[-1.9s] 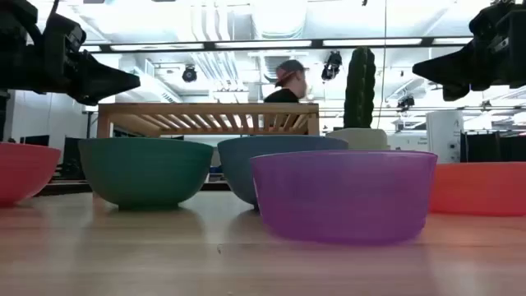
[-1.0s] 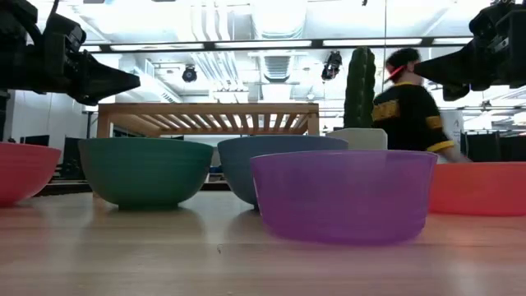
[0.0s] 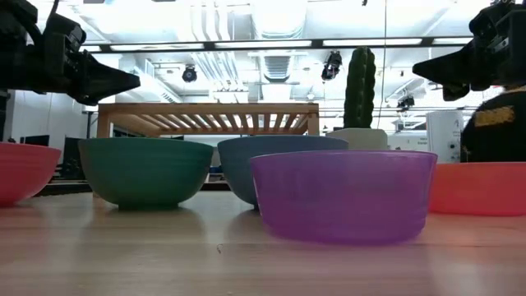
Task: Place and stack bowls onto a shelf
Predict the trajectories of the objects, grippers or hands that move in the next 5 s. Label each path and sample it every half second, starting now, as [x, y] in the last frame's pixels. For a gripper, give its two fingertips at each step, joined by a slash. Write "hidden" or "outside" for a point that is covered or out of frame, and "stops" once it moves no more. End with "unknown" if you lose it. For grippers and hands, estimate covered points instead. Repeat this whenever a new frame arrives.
blue-grey bowl: [284, 171] [284, 171] [284, 171] [284, 171] [284, 171] [284, 171] [284, 171] [284, 171] [284, 171] [284, 171] [273, 169]
robot's left gripper: [138, 83]/[137, 81] [138, 83]/[137, 81] [137, 60]/[135, 52] [127, 23]/[122, 14] outside [123, 20]/[115, 11] [133, 44]/[127, 39] [136, 25]/[130, 19] [137, 19]/[131, 13] stops
robot's right gripper: [413, 80]/[413, 80] [413, 80]/[413, 80] [410, 39]/[410, 39] [376, 17]/[376, 17] [333, 14]/[333, 14] [303, 37]/[303, 37] [263, 62]/[263, 62] [251, 93]/[251, 93] [244, 86]/[247, 88] [247, 143]/[253, 145] [251, 161]/[251, 161]

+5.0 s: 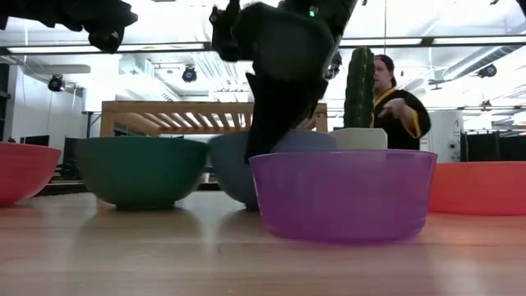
blue-grey bowl: [273, 169] [275, 106] [238, 24] [256, 43] [264, 76] [267, 90] stops
green bowl: [141, 172] [130, 172] stops
robot's left gripper: [137, 18]/[131, 12] [138, 17]/[132, 11] [139, 14]/[133, 7] [139, 12]/[133, 5] [139, 11]/[133, 5] [139, 11]/[133, 5] [139, 11]/[133, 5] [139, 11]/[133, 5] [139, 12]/[133, 5] [148, 41]/[144, 33] [144, 48]/[139, 37]
robot's right gripper: [251, 161]/[251, 161] [252, 82]/[252, 82] outside [251, 40]/[251, 40] [257, 75]/[257, 75] [257, 82]/[257, 82] [259, 89]/[260, 89] [256, 81]/[257, 81] [249, 61]/[251, 61] [263, 22]/[263, 24] outside

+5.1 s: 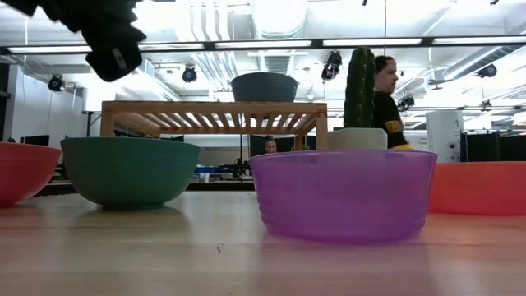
green bowl: [130, 172] [130, 172] [130, 172] [130, 172] [130, 172] [134, 171] [153, 102] [235, 16] [255, 31] [259, 56] [262, 68]
robot's left gripper: [139, 36]/[133, 23] [119, 64]/[111, 52] [69, 104]/[48, 84] [111, 108]/[84, 87] [113, 162]/[88, 156] [110, 157]/[109, 157] [110, 44]/[110, 44] outside [255, 22]/[255, 22] [258, 47]/[258, 47] [258, 53]/[258, 53]
robot's right gripper: outside outside/[331, 3] [347, 28]/[344, 32] outside outside outside outside [375, 8]/[370, 14] [376, 14]/[371, 20] stops

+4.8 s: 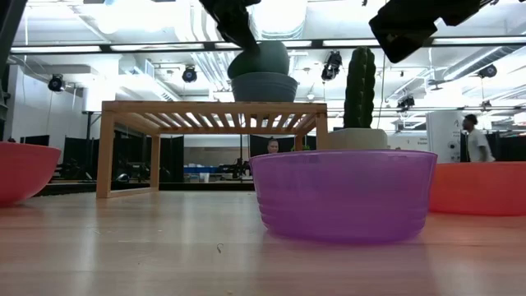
green bowl: [260, 64] [265, 73] [263, 76] [264, 79] [264, 81] stops
robot's left gripper: [258, 53]/[258, 52] [257, 54]/[257, 53] [254, 40]/[254, 37] [256, 58]/[256, 58] [270, 47]/[270, 47] [281, 59]/[281, 59] [285, 49]/[285, 49] [282, 54]/[282, 54] [242, 5]/[242, 4] outside outside
robot's right gripper: [377, 16]/[372, 22] [377, 15]/[372, 21] [377, 14]/[371, 20] [376, 14]/[371, 20] [373, 17]/[368, 22] [373, 17]/[368, 22] [373, 17]/[368, 22] [373, 17]/[368, 22] [352, 31]/[351, 36] [368, 70]/[370, 75] [419, 105]/[421, 108]

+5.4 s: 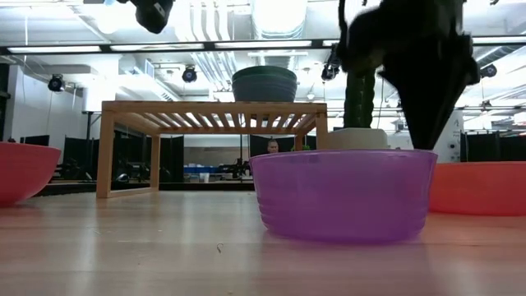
translucent orange bowl: [480, 188] [480, 188] [480, 188] [392, 124] [290, 30] [257, 6] [253, 7] [234, 18] [212, 32] [189, 46] [182, 77]
robot's left gripper: outside outside outside outside outside outside outside outside outside [185, 36]/[185, 36] [183, 80]/[183, 80]
robot's right gripper: [419, 153]/[422, 153] [415, 145]/[420, 145] [410, 176]/[418, 173] [405, 152]/[405, 152] outside outside outside outside outside outside outside

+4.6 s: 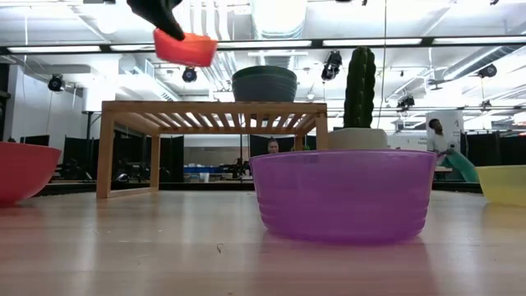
translucent orange bowl: [185, 49] [182, 84] [183, 105] [188, 104] stops
translucent yellow bowl: [521, 185] [521, 185] [521, 185] [521, 185] [521, 185] [521, 185] [521, 185] [521, 185] [521, 185] [509, 180] [381, 88]
robot's left gripper: [182, 40]/[182, 40] [185, 86]/[185, 86] [193, 100]/[193, 100] [189, 86]/[189, 84] [176, 30]/[173, 22] [172, 14]/[164, 1] [174, 17]/[167, 5] [174, 18]/[167, 5] [174, 17]/[167, 5] [175, 15]/[168, 2] outside
robot's right gripper: outside outside outside outside [305, 14]/[308, 34] [343, 96]/[351, 107] [434, 144]/[449, 148] [477, 146]/[494, 145] [497, 186]/[513, 181] [493, 181]/[494, 181] [379, 76]/[379, 76]

